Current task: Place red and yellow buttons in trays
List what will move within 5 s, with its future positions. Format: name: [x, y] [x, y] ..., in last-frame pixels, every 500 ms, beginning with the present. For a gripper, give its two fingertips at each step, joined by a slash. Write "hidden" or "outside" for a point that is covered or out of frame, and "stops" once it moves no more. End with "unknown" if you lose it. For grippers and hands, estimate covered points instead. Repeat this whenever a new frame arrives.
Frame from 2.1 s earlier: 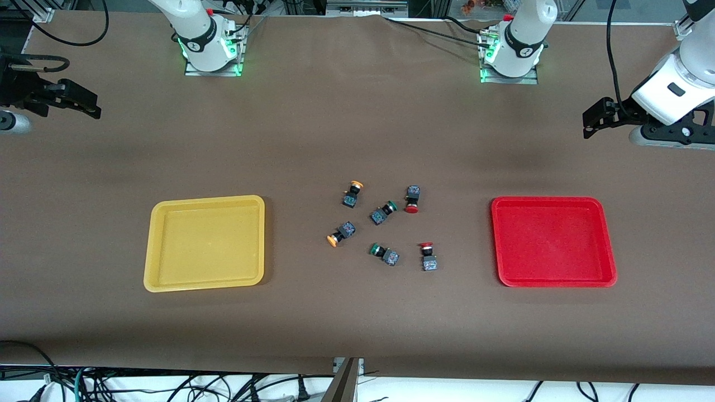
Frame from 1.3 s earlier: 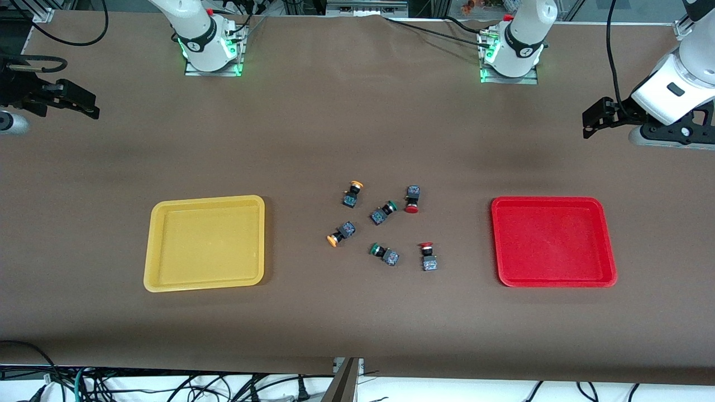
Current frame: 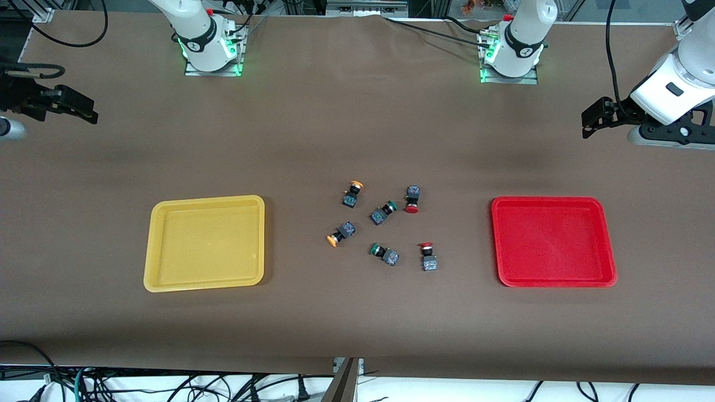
yellow push button: [352, 194] [352, 194] [352, 194] [352, 194] [352, 194] [352, 194] [352, 194] [349, 195] [331, 197] [251, 214] [196, 230]
robot's left gripper: [584, 135]/[630, 139] [584, 136]/[630, 139] [561, 156]/[602, 160] [511, 208]/[546, 206] [437, 248]/[469, 241] [417, 263]/[447, 260] [410, 265]/[439, 264] [419, 267]/[435, 267] [456, 275]/[470, 275] [520, 250]/[535, 253] [518, 237]/[531, 242]
robot's right gripper: [47, 117]/[94, 120] [61, 128]/[107, 130] [79, 135]/[125, 135] [176, 174]/[215, 178] [272, 189]/[304, 200] [315, 191]/[342, 204] [331, 194]/[356, 207] [343, 193]/[362, 202] [335, 200]/[347, 205] [243, 218]/[258, 220] [178, 232]/[191, 232]

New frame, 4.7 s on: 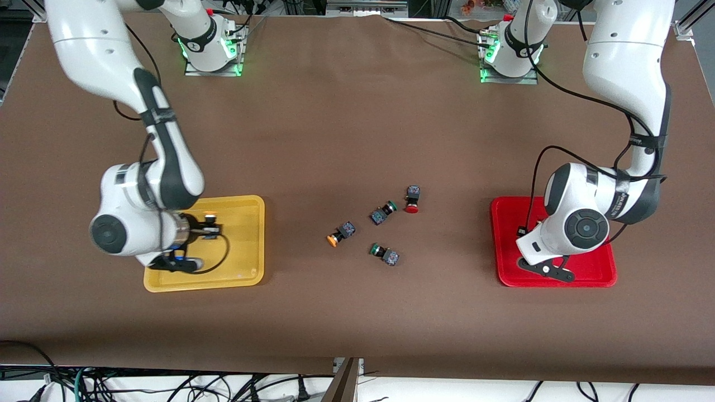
yellow push button: [209, 227] [183, 234] hidden [183, 236] [183, 236] [183, 236] [183, 236] [183, 236] [183, 236] hidden hidden
yellow push button: [341, 233] [341, 233] [341, 233] [341, 233] [341, 233] [341, 233] [341, 233] [339, 233] [299, 233] [243, 231] [226, 231]
red push button: [412, 199] [412, 199] [412, 199] [412, 199] [412, 199] [414, 200] [442, 204] hidden [564, 233] [569, 240] [570, 241]
robot's left gripper: [527, 239]/[542, 243] [515, 234]/[534, 240] [476, 221]/[507, 232] [412, 196]/[440, 207] [397, 186]/[423, 196] [404, 196]/[420, 201] [428, 204]/[440, 207] [499, 209]/[513, 211] [558, 236]/[571, 241] [559, 237]/[584, 248] [609, 185]/[650, 195]
robot's right gripper: [203, 227]/[216, 228] [176, 235]/[189, 235] [176, 233]/[203, 232] [238, 213]/[267, 223] [306, 208]/[327, 229] [327, 215]/[346, 236] [330, 220]/[349, 240] [337, 227]/[346, 235] [303, 225]/[314, 233] [234, 226]/[246, 229] [215, 228]/[230, 230]

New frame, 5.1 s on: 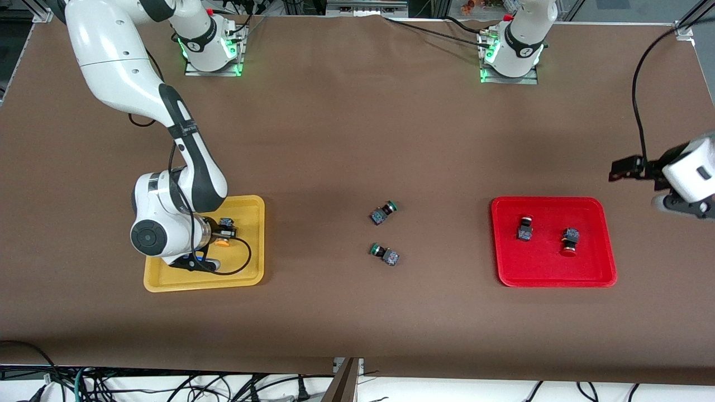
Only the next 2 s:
robot's left gripper: [610, 177]/[652, 186] [621, 174]/[667, 174] [612, 150]/[657, 150] [596, 145]/[642, 146] [593, 144]/[639, 146]
robot's right gripper: [215, 228]/[231, 230] [162, 216]/[196, 217] [84, 184]/[127, 184] [37, 124]/[87, 124] [36, 112]/[83, 114]

